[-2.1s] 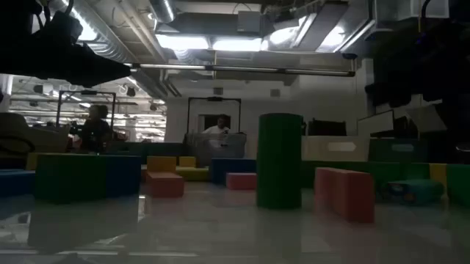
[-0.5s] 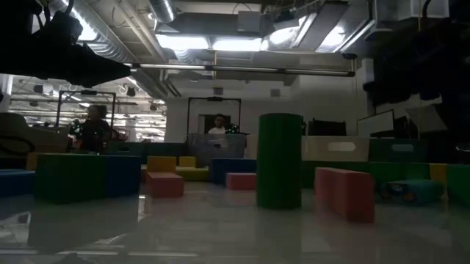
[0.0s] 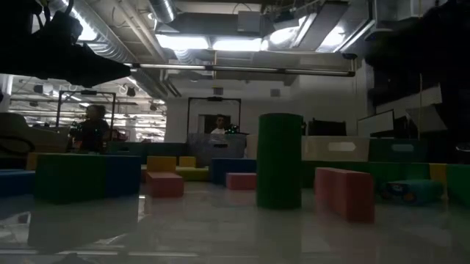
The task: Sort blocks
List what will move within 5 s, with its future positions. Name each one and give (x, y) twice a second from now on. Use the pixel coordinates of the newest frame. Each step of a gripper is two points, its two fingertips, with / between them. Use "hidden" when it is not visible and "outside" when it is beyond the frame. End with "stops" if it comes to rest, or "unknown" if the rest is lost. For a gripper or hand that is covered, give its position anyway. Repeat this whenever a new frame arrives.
yellow rectangular block: (439, 180) (439, 180) (439, 180) (439, 180) (439, 180) (439, 180) (417, 169) (332, 127) hidden hidden hidden
robot's left gripper: (130, 74)/(129, 72) (130, 74)/(129, 71) (130, 74)/(129, 71) (130, 74)/(129, 71) (130, 74)/(129, 71) (130, 74)/(129, 71) (130, 74)/(129, 71) (130, 75)/(129, 71) (130, 75)/(127, 70) (130, 103)/(127, 99) (119, 151)/(115, 152)
robot's right gripper: (384, 34)/(366, 53) (359, 23)/(353, 43) (388, 112)/(392, 129) (435, 157)/(437, 164) (440, 163)/(436, 166) (435, 179)/(430, 179) (393, 169)/(390, 168) (299, 112)/(298, 109) (271, 119)/(272, 115) (270, 134)/(271, 129) (246, 99)/(249, 96)

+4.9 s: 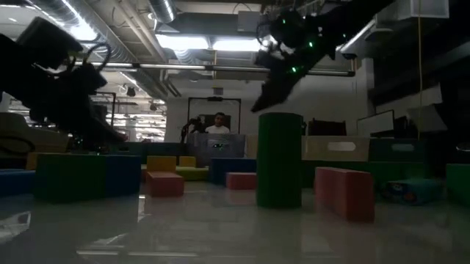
flat blue block: hidden hidden hidden hidden hidden (135, 134) (159, 96) (165, 125) hidden hidden hidden
robot's left gripper: (121, 144)/(117, 144) (117, 158)/(114, 160) (111, 165)/(109, 166) (107, 169)/(102, 170) (109, 172)/(106, 173) (147, 124)/(147, 121) (162, 93)/(165, 91) (168, 133)/(174, 133) (178, 134)/(184, 134) (177, 135)/(184, 135) (172, 144)/(178, 145)
robot's right gripper: (251, 106)/(254, 102) (235, 87)/(236, 85) (235, 85)/(233, 83) (248, 91)/(241, 88) (261, 100)/(252, 98) (285, 89)/(275, 90) (287, 87)/(277, 92) (260, 100)/(259, 107) (231, 131)/(246, 133) (234, 145)/(253, 149) (235, 169)/(252, 172)

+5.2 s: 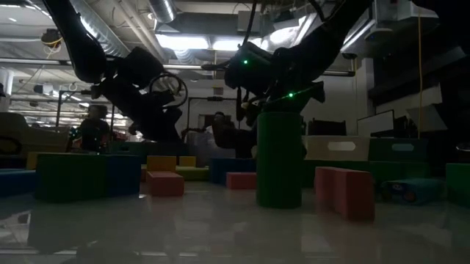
flat yellow block: hidden hidden hidden hidden hidden hidden hidden (185, 117) (177, 119) (185, 119) (204, 117)
robot's left gripper: (176, 145)/(182, 145) (186, 113)/(191, 112) (166, 113)/(168, 110) (152, 123)/(147, 119) (144, 145)/(137, 144) (146, 174)/(140, 176) (155, 166)/(153, 166) (178, 118)/(177, 117) (169, 122)/(170, 123) (176, 124)/(178, 124) (204, 119)/(207, 118)
robot's right gripper: (238, 171)/(249, 172) (217, 146)/(228, 147) (260, 111)/(267, 107) (284, 130)/(291, 124) (284, 133)/(290, 127) (279, 128)/(283, 121) (275, 110)/(278, 102) (283, 142)/(287, 135) (278, 147)/(283, 140) (270, 124)/(274, 119) (259, 115)/(255, 117)

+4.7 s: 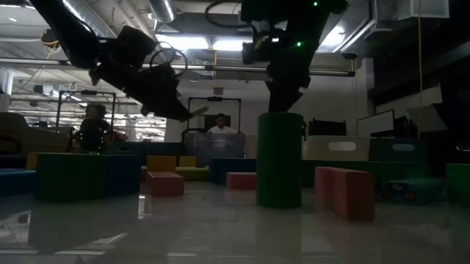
flat yellow block: (193, 114) (211, 120) hidden hidden hidden hidden hidden hidden hidden hidden hidden
flat red block: (248, 180) (248, 180) (248, 180) (248, 180) (247, 180) (245, 180) (244, 179) (264, 137) (290, 120) (315, 103) (324, 124)
robot's left gripper: (189, 119)/(192, 118) (207, 122)/(211, 120) (213, 120)/(219, 118) (221, 117)/(226, 115) (222, 117)/(227, 115) (222, 117)/(227, 115) (222, 117)/(227, 115) (222, 117)/(227, 115) (222, 117)/(227, 115) (222, 117)/(227, 115) (216, 131)/(221, 130)
robot's right gripper: (268, 123)/(269, 119) (273, 119)/(265, 124) (282, 141)/(274, 146) (287, 165)/(278, 167) (288, 177)/(280, 178) (277, 186)/(273, 185) (279, 178)/(275, 178) (295, 127)/(289, 127) (328, 113)/(324, 112) (332, 96)/(331, 95) (338, 118)/(338, 118)

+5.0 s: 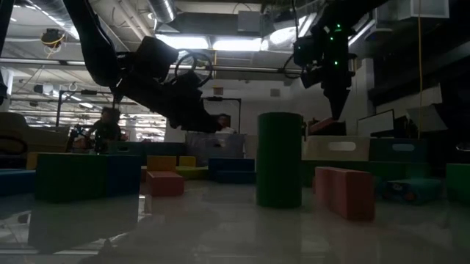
pale yellow block: hidden hidden hidden hidden hidden hidden hidden (175, 169) (176, 167) (196, 133) hidden
robot's left gripper: (216, 131)/(221, 130) (216, 132)/(221, 129) (227, 115)/(231, 113) (227, 109)/(229, 106) (179, 151)/(178, 145) (177, 152)/(176, 148) (171, 170)/(171, 167) (172, 176)/(172, 178) (173, 177)/(173, 178) (197, 137)/(198, 137) (208, 110)/(209, 110)
robot's right gripper: (338, 118)/(338, 118) (346, 143)/(346, 142) (342, 147)/(342, 146) (339, 147)/(340, 146) (329, 145)/(332, 144) (329, 145)/(332, 144) (330, 145)/(332, 144) (327, 145)/(331, 145) (324, 144)/(328, 145) (312, 121)/(313, 122) (301, 107)/(295, 110)

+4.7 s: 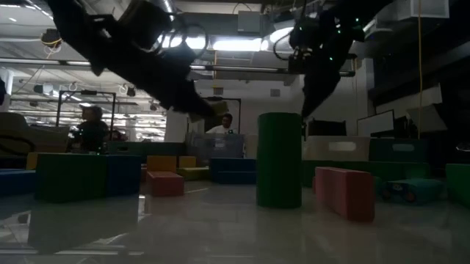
flat red block: hidden hidden hidden hidden hidden hidden (176, 150) (219, 97) (225, 82) (229, 73) (232, 77)
robot's left gripper: (214, 114)/(215, 114) (204, 112)/(206, 112) (204, 108)/(209, 107) (182, 120)/(179, 118) (153, 151)/(144, 152) (143, 179)/(132, 181) (194, 143)/(193, 142) (225, 95)/(226, 95) (230, 76)/(232, 77) (235, 67)/(237, 68) (235, 67)/(237, 69)
robot's right gripper: (303, 115)/(302, 116) (298, 100)/(290, 103) (289, 88)/(279, 91) (290, 88)/(280, 92) (290, 88)/(280, 92) (288, 88)/(279, 92) (262, 78)/(259, 85) (240, 70)/(247, 84) (233, 56)/(239, 74) (229, 57)/(235, 74) (232, 65)/(234, 69)

